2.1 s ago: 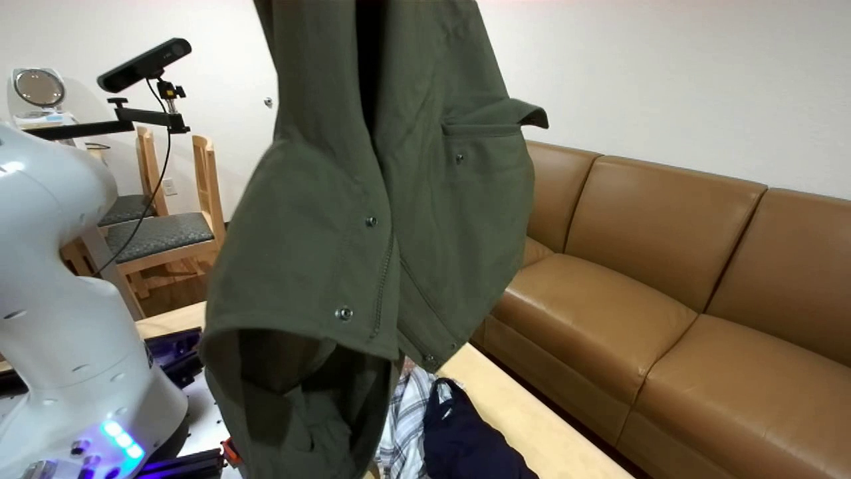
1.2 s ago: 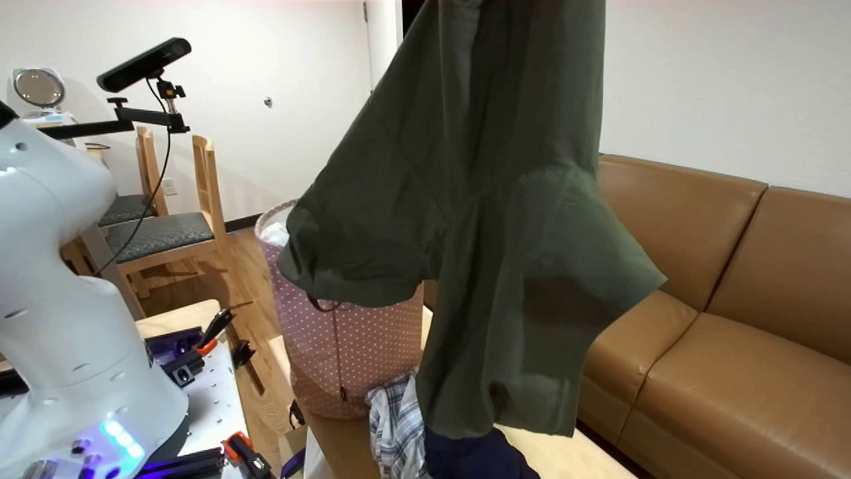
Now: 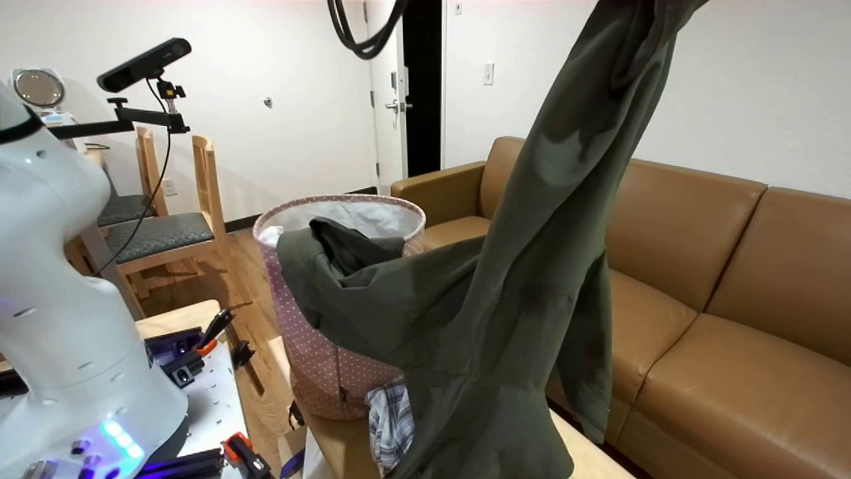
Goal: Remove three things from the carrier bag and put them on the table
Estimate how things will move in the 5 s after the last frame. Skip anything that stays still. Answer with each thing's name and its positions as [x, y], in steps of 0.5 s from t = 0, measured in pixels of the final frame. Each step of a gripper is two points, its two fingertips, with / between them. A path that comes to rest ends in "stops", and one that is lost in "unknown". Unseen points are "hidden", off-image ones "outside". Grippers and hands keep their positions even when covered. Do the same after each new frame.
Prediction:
olive green jacket: [495, 282] [452, 314] [434, 331] [415, 350] [408, 358] [399, 367] [393, 372] stops
gripper: [679, 0]/outside [553, 128]/[554, 127] [511, 176]/[512, 175] [494, 229]/[494, 228] [491, 257]/[492, 256] [480, 290]/[480, 288] [463, 348]/[463, 346] [454, 366]/[454, 364] [454, 367]/[454, 365] [456, 369]/[452, 355] [465, 350]/[458, 323]

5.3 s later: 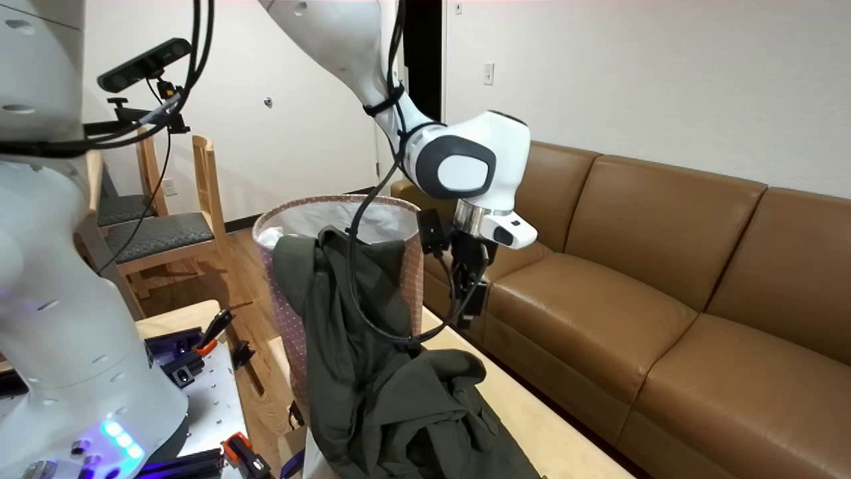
gripper: [462, 328]/[455, 301] [443, 275]/[435, 251] [440, 262]/[428, 240] [408, 215]/[382, 201] [396, 221]/[368, 210] [383, 240]/[354, 226] [359, 257]/[328, 245] [348, 269]/[325, 259] [344, 263]/[336, 260] [352, 219]/[350, 219] [345, 225]/[326, 222]

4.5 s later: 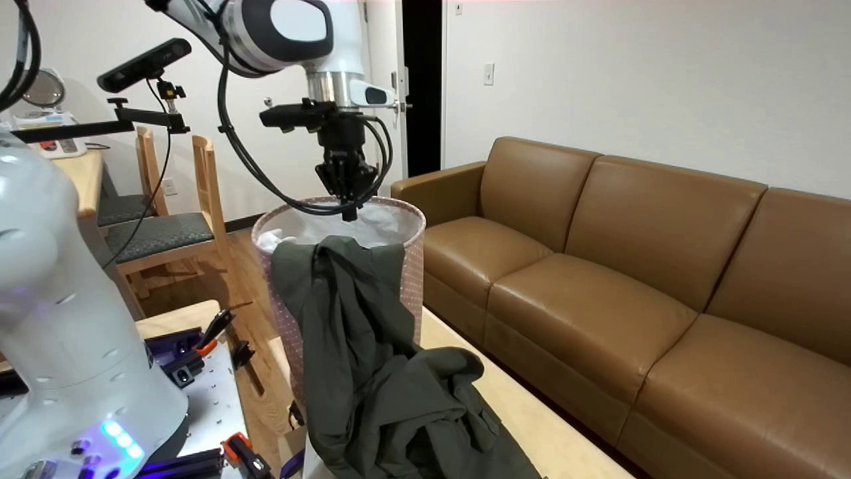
olive green jacket: [387, 378] [387, 378] [387, 378] [387, 378] [387, 378] [387, 378] [386, 380] [387, 381] [390, 373] [393, 363] [407, 372]
gripper: [352, 222]/[350, 222] [346, 222]/[329, 219] [330, 245]/[287, 244] [343, 232]/[294, 242] [353, 228]/[304, 240] [346, 249]/[299, 259] [333, 270]/[302, 276] [324, 269]/[313, 271] [326, 246]/[321, 247] [330, 211]/[324, 213] [357, 230]/[351, 231]

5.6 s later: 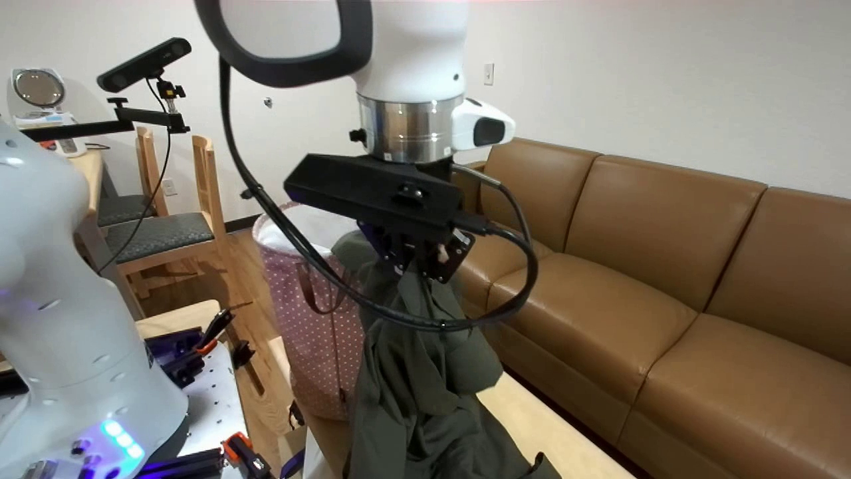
olive green jacket: [428, 390] [427, 393] [425, 399] [427, 402] [425, 400] [429, 406] [432, 424] [430, 427] [426, 428] stops
gripper: [417, 293]/[411, 291] [417, 294]/[411, 292] [407, 341]/[403, 337] [416, 348]/[412, 344] [424, 350]/[420, 346] [456, 434]/[452, 429] [444, 421]/[441, 417] [417, 418]/[414, 415] [392, 423]/[387, 421] [387, 426]/[383, 425] [391, 410]/[388, 410]

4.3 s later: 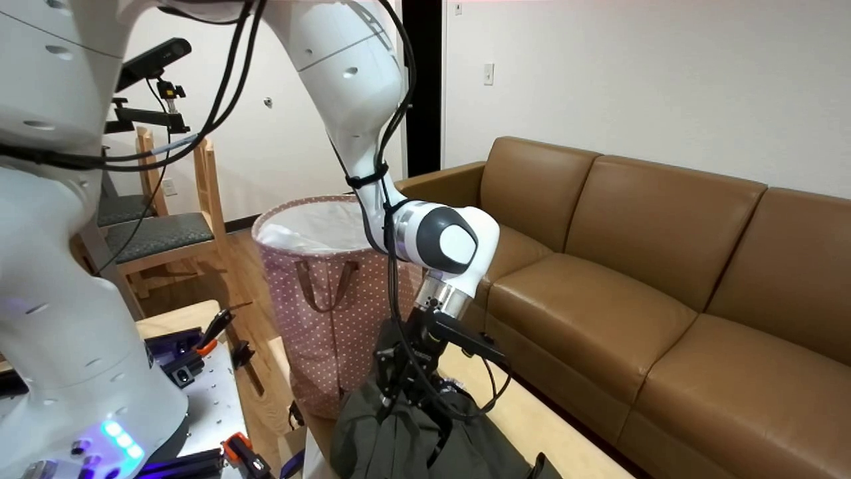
gripper: [387, 425]/[383, 423] [386, 420]/[382, 419] [393, 410]/[389, 410] [392, 416]/[389, 416] [391, 422]/[380, 424] [394, 418]/[362, 420] [408, 390]/[363, 394] [423, 365]/[379, 375] [440, 293]/[399, 316] [439, 297]/[398, 320] [416, 296]/[371, 309]

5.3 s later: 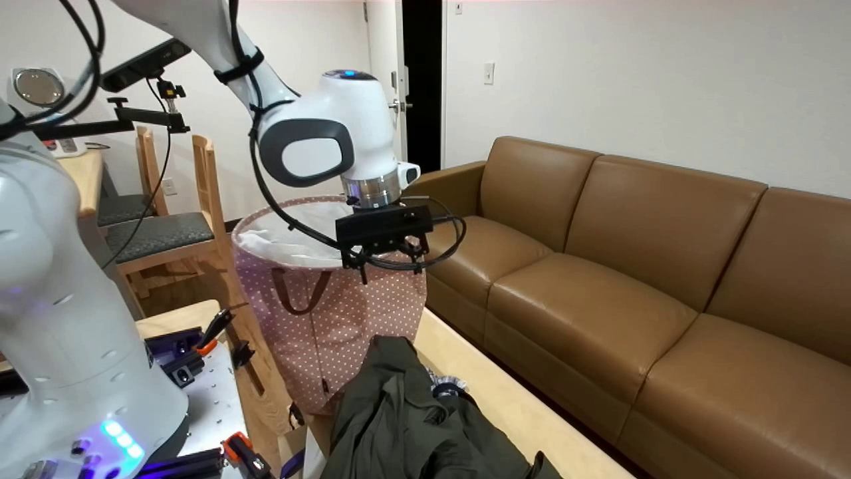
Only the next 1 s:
gripper: [413, 274]/[367, 283] [421, 258]/[376, 264] [420, 246]/[376, 251]

